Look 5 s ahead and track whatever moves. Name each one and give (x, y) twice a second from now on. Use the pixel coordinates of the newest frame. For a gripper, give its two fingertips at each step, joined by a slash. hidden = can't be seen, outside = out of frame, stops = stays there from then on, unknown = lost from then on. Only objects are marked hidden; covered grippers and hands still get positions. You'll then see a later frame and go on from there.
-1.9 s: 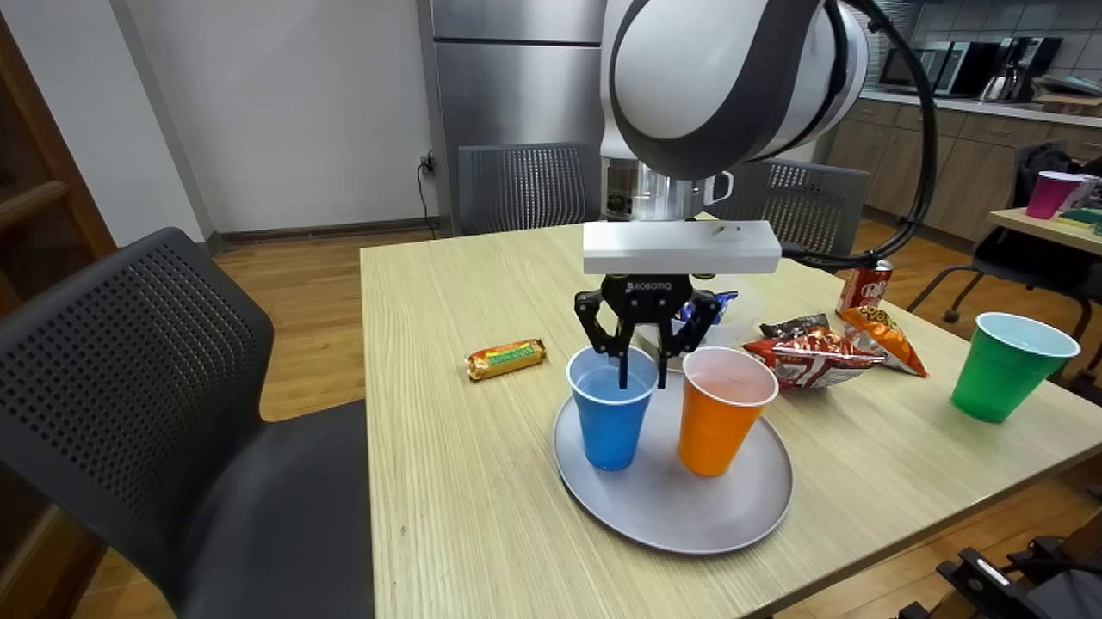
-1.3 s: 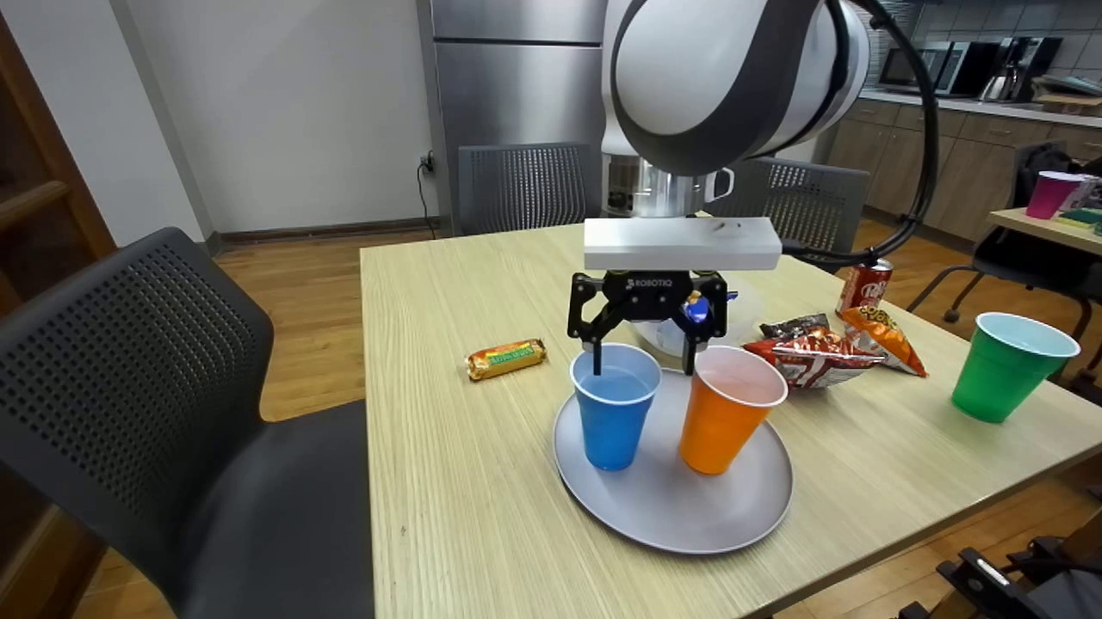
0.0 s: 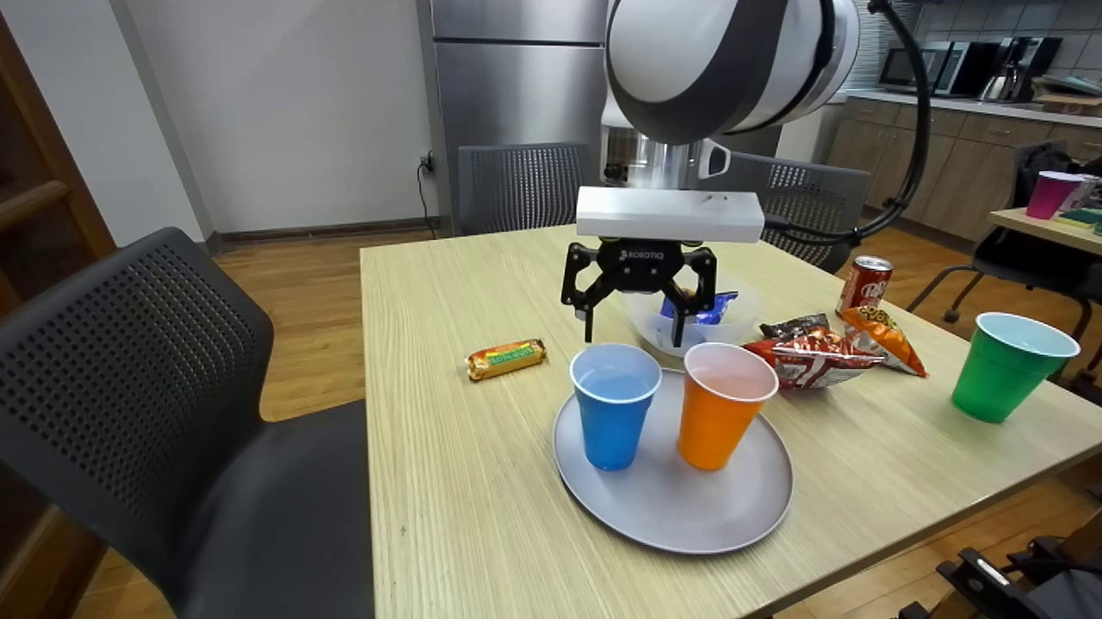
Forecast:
gripper: (671, 341)/(591, 340) (663, 328)/(585, 324) (670, 302)/(595, 293) (705, 281)/(633, 269) (767, 280)/(694, 265) (831, 296)/(757, 278) (890, 317)/(812, 298) (891, 333)/(814, 313) (872, 332)/(800, 314) (860, 340)/(790, 323) (843, 345)/(791, 332)

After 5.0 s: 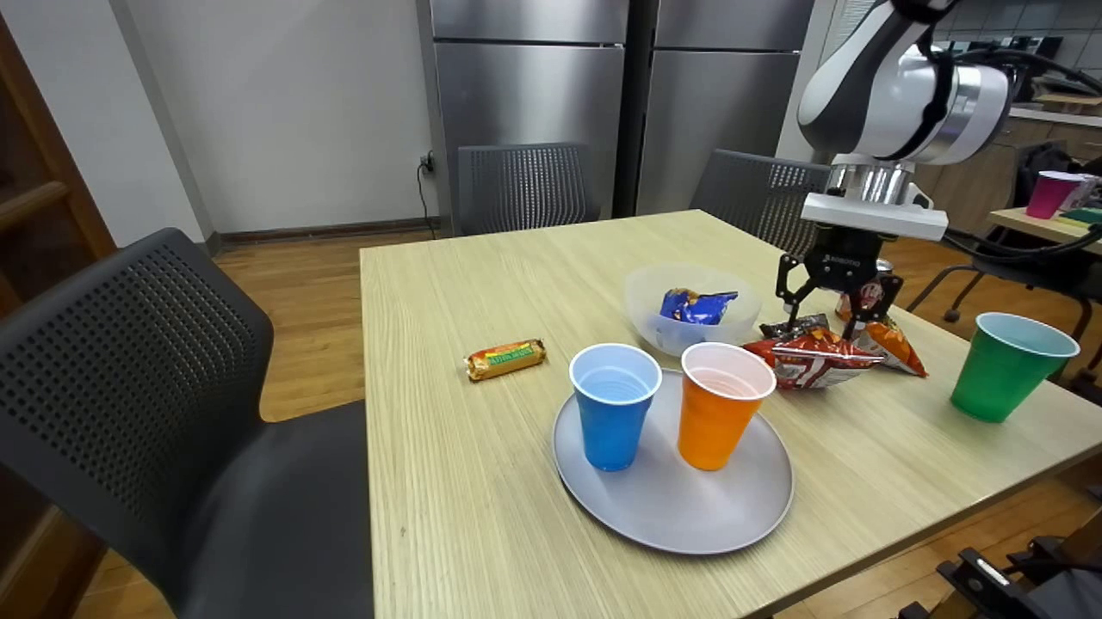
red chip bag: (813, 359) (809, 357) (804, 354) (813, 342) (821, 330) (810, 310) (786, 285) (760, 262) (725, 253) (689, 262) (666, 274)
gripper: (843, 345)/(791, 332) (818, 343)/(807, 341) (813, 341)/(812, 341) (816, 336)/(815, 336) (826, 317)/(825, 317) (816, 287)/(815, 287) (789, 257)/(789, 257) (766, 240)/(765, 240) (730, 231)/(730, 231) (692, 243)/(692, 243) (673, 255)/(672, 255)

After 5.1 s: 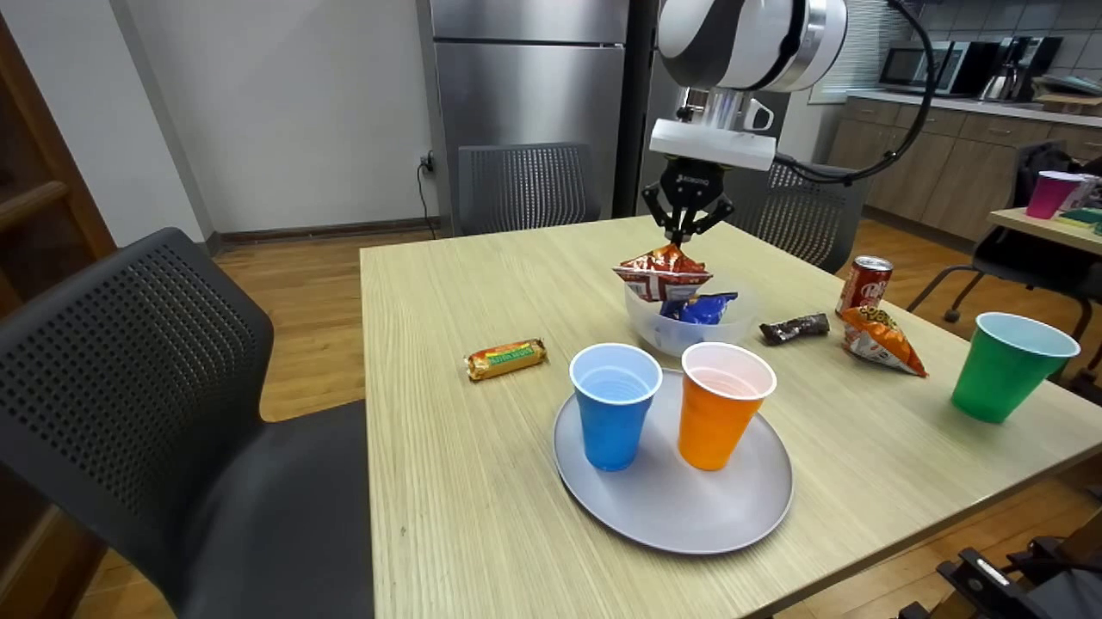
gripper: (672, 256)/(672, 256) (681, 260)/(665, 257) (705, 253)/(657, 245) (744, 241)/(683, 230) (801, 237)/(736, 225) (859, 248)/(788, 233) (917, 266)/(840, 248) (968, 283)/(884, 263) (1020, 300)/(929, 275) outside/(1006, 294) outside/(1051, 313)

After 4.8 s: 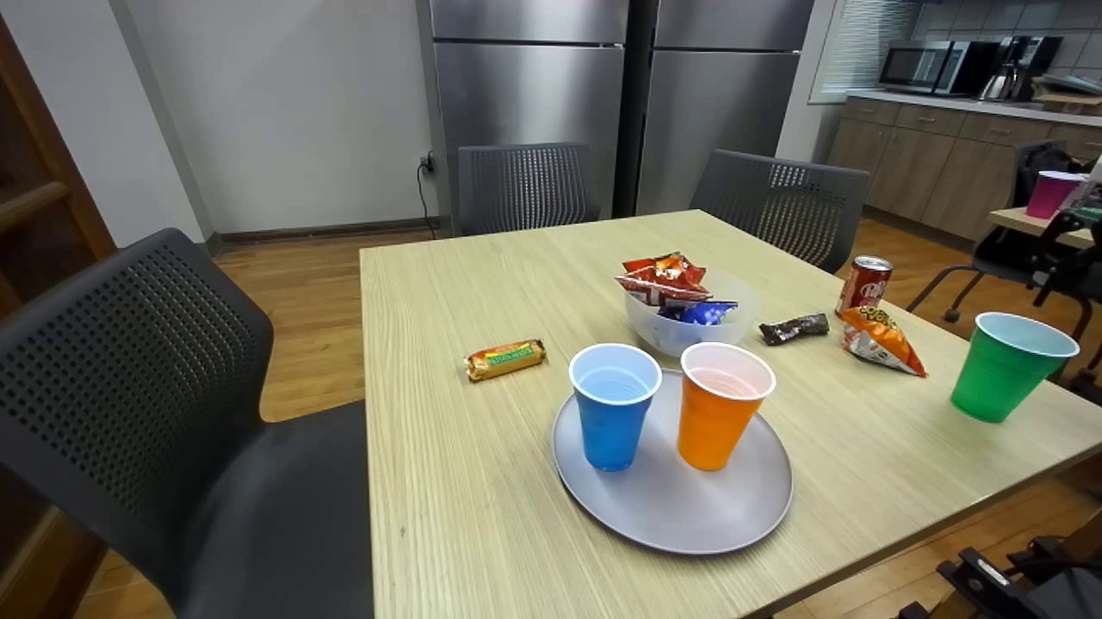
green plastic cup: (1009, 365) (1009, 365) (1009, 365) (1009, 365) (1008, 364) (999, 361) (994, 363) (985, 381) (954, 391) (903, 395) (873, 376)
gripper: outside/(1044, 307) outside/(1051, 318) outside/(1047, 338) outside/(1034, 343) (1093, 378)/(1043, 362) (1055, 360)/(1049, 359) (1047, 361)/(1042, 359) (1036, 374)/(1031, 372) (1011, 388)/(1006, 387) (951, 388)/(946, 386) (918, 385)/(913, 384)

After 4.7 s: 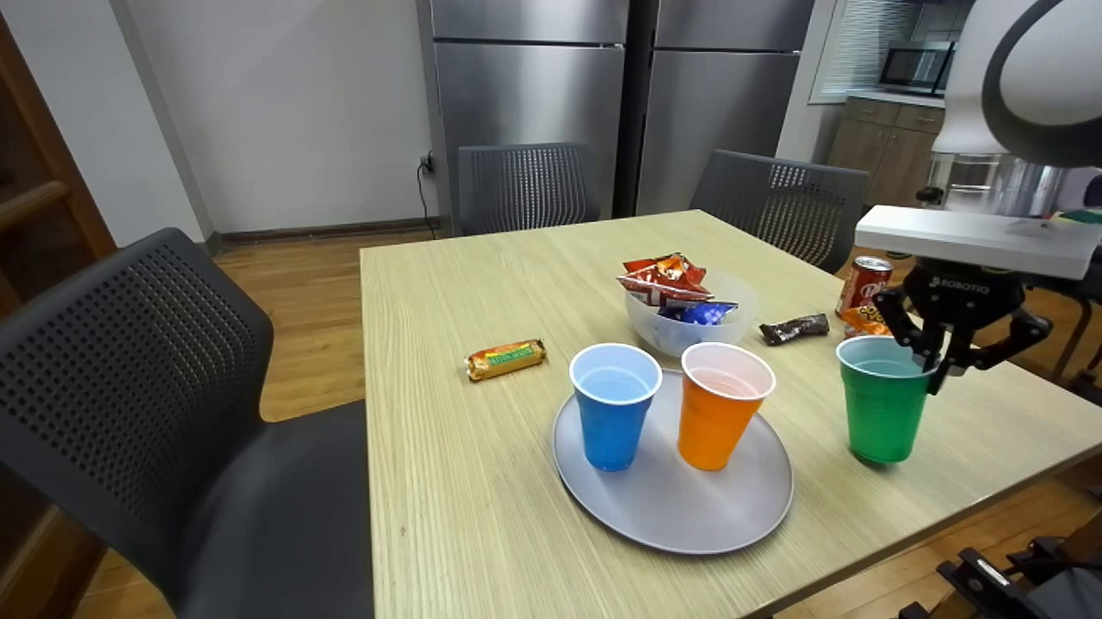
green plastic cup: (883, 395) (868, 366) (852, 336) (836, 306) (821, 275) (791, 244) (747, 227) (696, 240) (654, 252) (641, 265) (641, 284)
gripper: (935, 390)/(929, 389) (911, 373)/(906, 372) (895, 333)/(890, 331) (886, 299)/(881, 298) (873, 271)/(868, 270) (840, 233)/(836, 232) (793, 209)/(789, 208) (739, 214)/(735, 214) (689, 229)/(685, 229) (675, 240)/(671, 241) (671, 260)/(668, 261)

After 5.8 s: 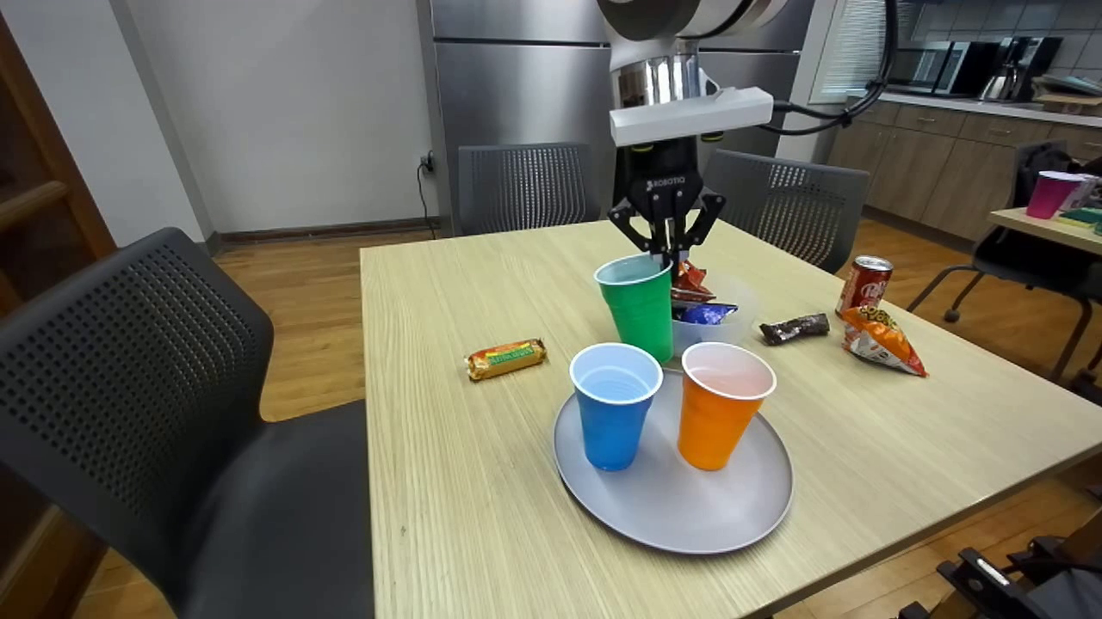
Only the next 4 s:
green plastic cup: (641, 308) (643, 324) (646, 336) (650, 341) (652, 347) (653, 355) stops
gripper: (672, 282)/(669, 283) (677, 299)/(674, 299) (681, 311)/(678, 312) (684, 318)/(681, 319) (687, 321)/(684, 322) (687, 332)/(684, 333) stops

